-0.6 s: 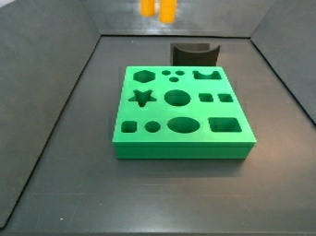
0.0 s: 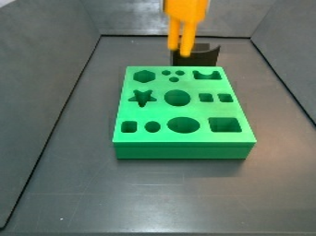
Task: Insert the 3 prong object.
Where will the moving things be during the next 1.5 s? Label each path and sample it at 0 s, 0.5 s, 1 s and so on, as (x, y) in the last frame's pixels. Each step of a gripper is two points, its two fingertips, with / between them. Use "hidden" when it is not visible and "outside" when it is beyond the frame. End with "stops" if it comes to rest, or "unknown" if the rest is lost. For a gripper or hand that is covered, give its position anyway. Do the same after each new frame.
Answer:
orange three-prong peg: (185, 16) (182, 41) (179, 45) (177, 53)
robot gripper: (163, 12)/(207, 16) (161, 36)/(199, 44) (160, 39)/(196, 47) (160, 47)/(194, 55)

